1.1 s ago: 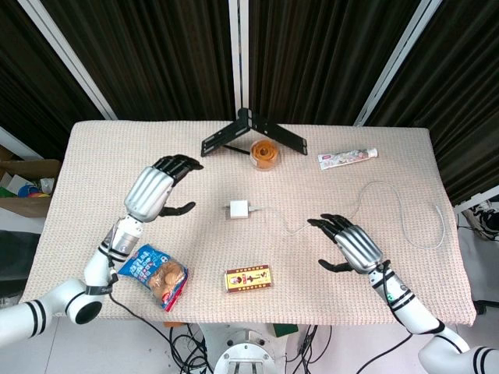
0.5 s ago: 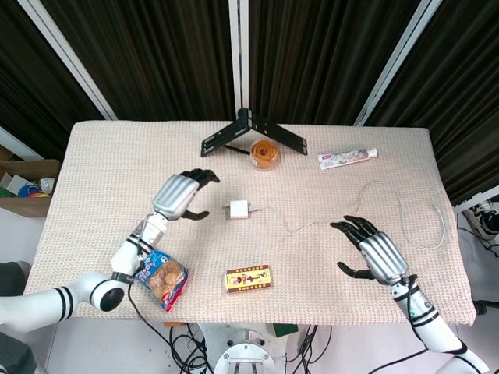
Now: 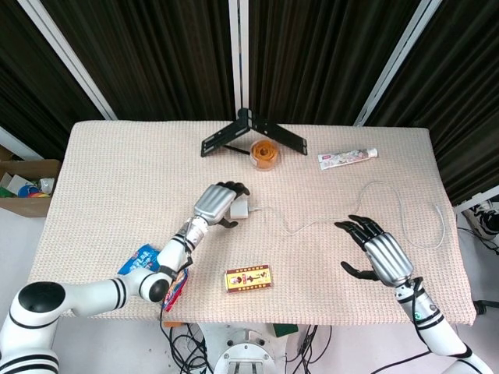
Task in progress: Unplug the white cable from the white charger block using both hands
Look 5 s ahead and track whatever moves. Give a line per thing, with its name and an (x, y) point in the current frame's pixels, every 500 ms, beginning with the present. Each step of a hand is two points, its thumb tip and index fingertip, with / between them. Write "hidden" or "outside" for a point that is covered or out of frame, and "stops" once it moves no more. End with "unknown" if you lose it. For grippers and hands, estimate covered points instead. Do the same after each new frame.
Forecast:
white charger block: (239, 209) (238, 205) (238, 202) (239, 202) (239, 199) (237, 199) (237, 198) (243, 198) (245, 198) (235, 196) (210, 190)
left robot hand: (238, 223)/(249, 194) (234, 214)/(242, 188) (233, 211)/(238, 187) (238, 211)/(242, 191) (239, 208)/(239, 190) (238, 208)/(235, 189) (240, 209)/(235, 189) (245, 209)/(241, 189) (246, 210)/(243, 189) (236, 207)/(233, 187) (211, 202)/(210, 179)
right robot hand: (342, 263)/(334, 224) (346, 263)/(340, 225) (347, 263)/(342, 226) (348, 263)/(344, 226) (346, 258)/(342, 221) (308, 225)/(303, 193) (272, 206)/(267, 185) (262, 203)/(259, 191) (259, 203)/(257, 195) (266, 202)/(265, 195) (274, 198)/(271, 190)

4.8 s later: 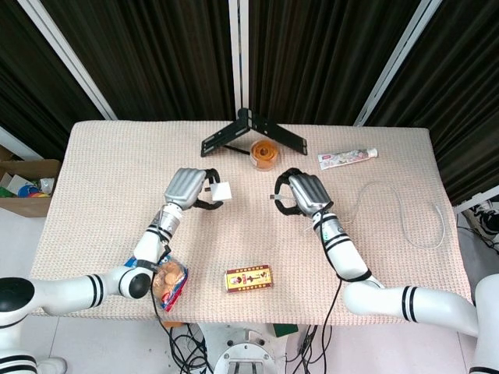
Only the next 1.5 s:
white charger block: (221, 191) (194, 189) stops
left robot hand: (222, 203)/(218, 183) (194, 200)/(198, 174) (143, 201)/(145, 172) (83, 226)/(80, 194)
right robot hand: (277, 200)/(276, 194) (269, 196)/(264, 184) (315, 201)/(315, 160) (407, 233)/(419, 188)

